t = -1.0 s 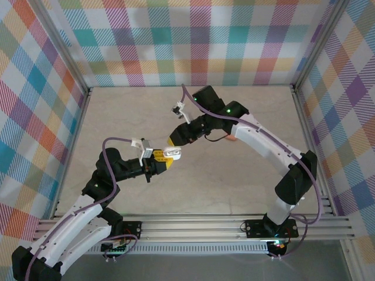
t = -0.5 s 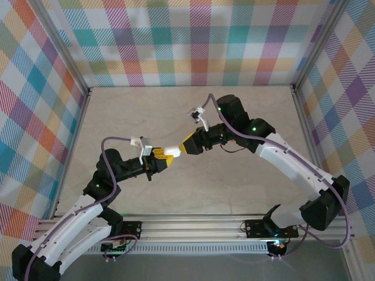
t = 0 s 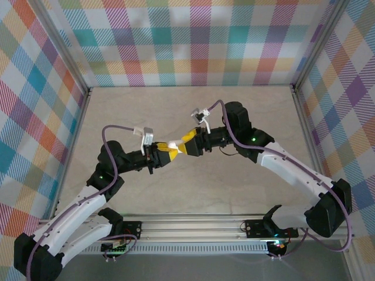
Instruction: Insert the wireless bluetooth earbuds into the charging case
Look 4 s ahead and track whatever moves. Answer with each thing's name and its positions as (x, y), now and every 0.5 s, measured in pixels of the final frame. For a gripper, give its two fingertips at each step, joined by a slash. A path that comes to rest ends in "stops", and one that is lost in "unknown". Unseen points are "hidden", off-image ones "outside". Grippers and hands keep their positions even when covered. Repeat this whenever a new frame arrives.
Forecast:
white earbud charging case: (177, 146) (182, 142) (186, 139) (187, 144) (189, 149) stops
robot's left gripper: (176, 149)/(176, 150) (175, 144)/(177, 149) (149, 144)/(166, 149) (141, 150)/(160, 153) (133, 147)/(154, 149) (126, 142)/(146, 144) (119, 142)/(139, 141) stops
robot's right gripper: (179, 148)/(181, 141) (178, 145)/(179, 143) (185, 143)/(187, 143) (187, 148)/(192, 149) (195, 138)/(208, 137) (240, 134)/(261, 133) (248, 135)/(269, 135) stops

